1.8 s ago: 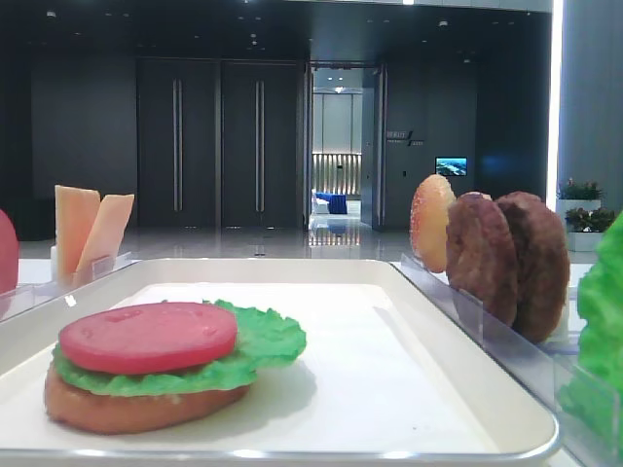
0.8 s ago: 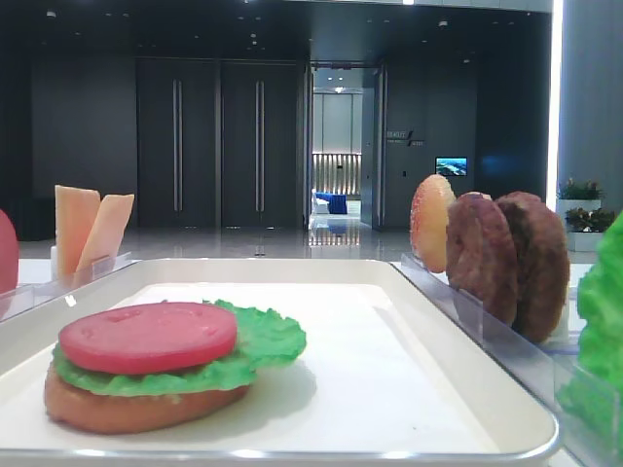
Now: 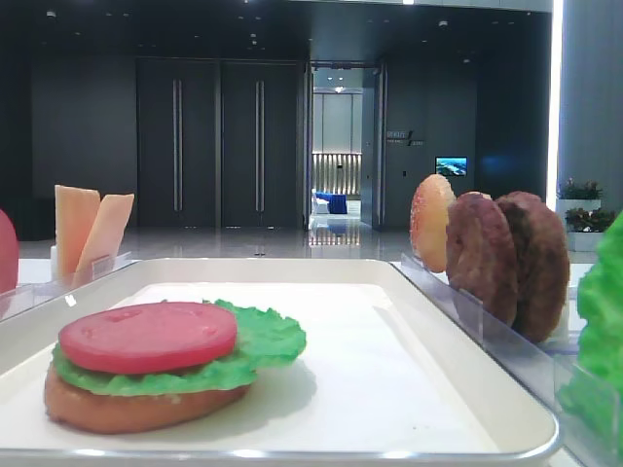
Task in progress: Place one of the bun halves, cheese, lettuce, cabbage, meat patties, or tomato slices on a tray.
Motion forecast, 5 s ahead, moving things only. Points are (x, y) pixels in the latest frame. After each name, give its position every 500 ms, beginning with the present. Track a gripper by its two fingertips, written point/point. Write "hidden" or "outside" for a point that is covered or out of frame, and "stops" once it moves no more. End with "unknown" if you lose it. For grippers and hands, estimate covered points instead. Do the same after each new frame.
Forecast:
robot's right gripper: outside outside outside outside outside (524, 66)/(589, 81) (462, 120)/(524, 132) (439, 142)/(499, 154) (433, 182)/(497, 193) (435, 192)/(499, 200) (437, 208)/(500, 215)

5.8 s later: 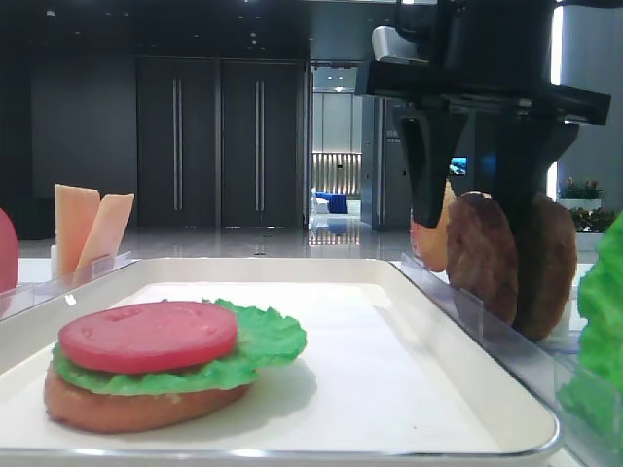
brown meat patty: (482, 262) (483, 262) (484, 253) (485, 215) (490, 174) (529, 114) (558, 41) (581, 0) (570, 0) (433, 0) (197, 0)
robot's right gripper: (440, 228)/(501, 233) (446, 233)/(498, 235) (473, 233)/(487, 233) (476, 225)/(489, 225) (480, 139)/(493, 140) (520, 85)/(534, 86) outside outside outside outside outside

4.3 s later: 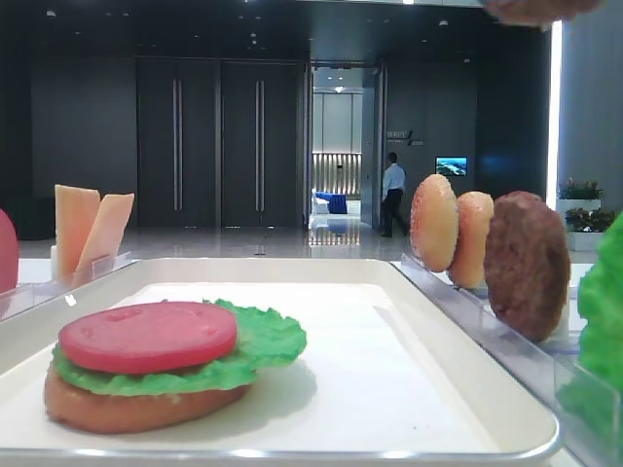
brown meat patty: (537, 0) (301, 0) (92, 1) (52, 11) (91, 42) (104, 116) (98, 211) (127, 246) (154, 251) (159, 258) (163, 264)
robot's right gripper: outside outside outside outside outside/(159, 11) (162, 80)/(173, 100) (141, 163)/(152, 181) (171, 199)/(181, 214) (195, 205)/(204, 220) (198, 214)/(208, 228) (200, 216)/(210, 231)

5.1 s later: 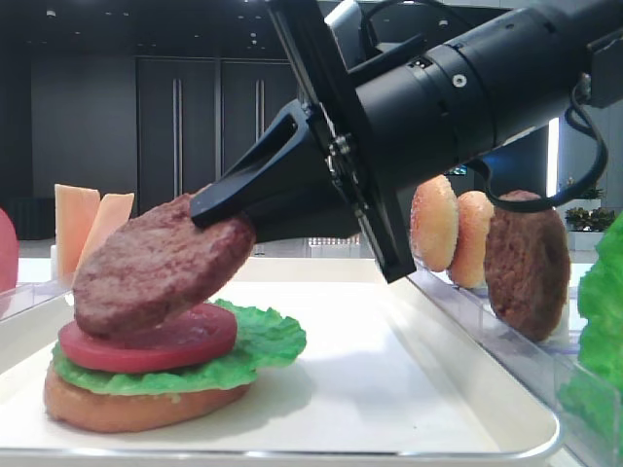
brown meat patty: (164, 265) (167, 267) (172, 278) (181, 299) (186, 309) stops
robot's right gripper: (201, 218)/(211, 232) (202, 218)/(213, 235) (193, 208)/(229, 258) (224, 263)/(272, 308) (257, 277)/(305, 310) (267, 196)/(314, 232) (392, 89)/(434, 124) outside outside stops

